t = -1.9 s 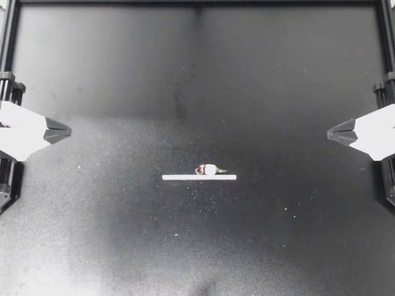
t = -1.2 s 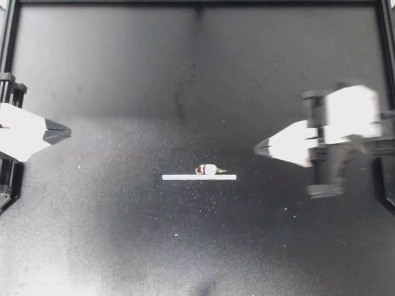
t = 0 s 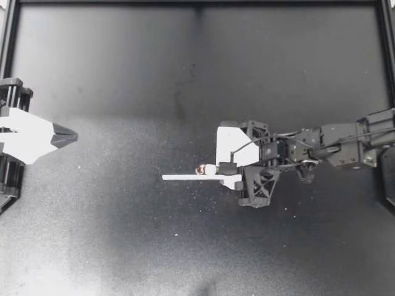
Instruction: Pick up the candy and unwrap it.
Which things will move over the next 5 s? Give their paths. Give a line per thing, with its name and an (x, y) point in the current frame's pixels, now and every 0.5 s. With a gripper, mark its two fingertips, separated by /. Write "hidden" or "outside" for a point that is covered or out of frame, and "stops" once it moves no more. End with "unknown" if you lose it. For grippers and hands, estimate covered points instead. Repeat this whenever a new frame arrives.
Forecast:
candy in a brown, white and green wrapper: (210, 170) (209, 170) (206, 164) (203, 158) (201, 153) (199, 151) (198, 150) (197, 151) (195, 152) stops
robot's left gripper: (66, 132)/(66, 133) (65, 131)/(64, 133) (82, 138)/(82, 139) (124, 136)/(123, 162) (165, 128)/(164, 166) (180, 129)/(180, 164) (178, 147)/(178, 147) (174, 146)/(174, 146) (170, 148)/(170, 148) stops
robot's right gripper: (226, 185)/(226, 156) (225, 175)/(225, 167) (224, 165)/(224, 164) (222, 149)/(222, 148) (220, 149)/(220, 149) (215, 147)/(215, 146) (217, 147)/(217, 147) (226, 147)/(226, 147) (230, 148)/(230, 148) (229, 147)/(229, 146) (219, 161)/(218, 127)

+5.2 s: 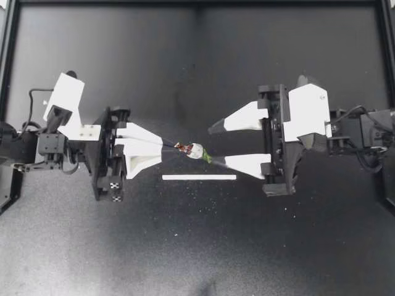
candy in a brown, white and green wrapper: (194, 152) (194, 151) (195, 153) (195, 154) (196, 155) (198, 157) (200, 155) (206, 140) (206, 138) (212, 131) (217, 125)
robot's left gripper: (169, 146)/(169, 146) (170, 146)/(170, 146) (170, 146)/(170, 146) (167, 149)/(167, 149) (168, 139)/(168, 163) (185, 134)/(187, 166) (184, 118)/(192, 145) (176, 120)/(179, 146) (174, 126)/(175, 136) (171, 124)/(172, 135) (169, 124)/(170, 135)
robot's right gripper: (215, 165)/(214, 122) (206, 167)/(206, 126) (203, 153)/(203, 141) (206, 146)/(206, 146) (207, 146)/(207, 146) (205, 148)/(205, 148) (210, 157)/(210, 157) (214, 139)/(214, 139) (214, 140)/(214, 139) (213, 161)/(214, 126) (216, 160)/(216, 125)

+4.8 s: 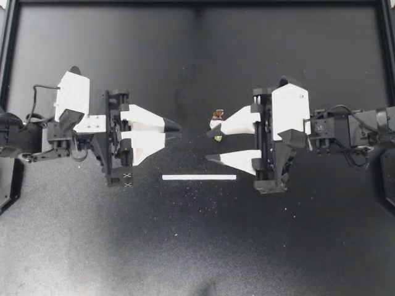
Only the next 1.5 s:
robot's right gripper: (213, 161)/(214, 126) (221, 155)/(222, 119) (227, 154)/(227, 118) (236, 153)/(236, 116)

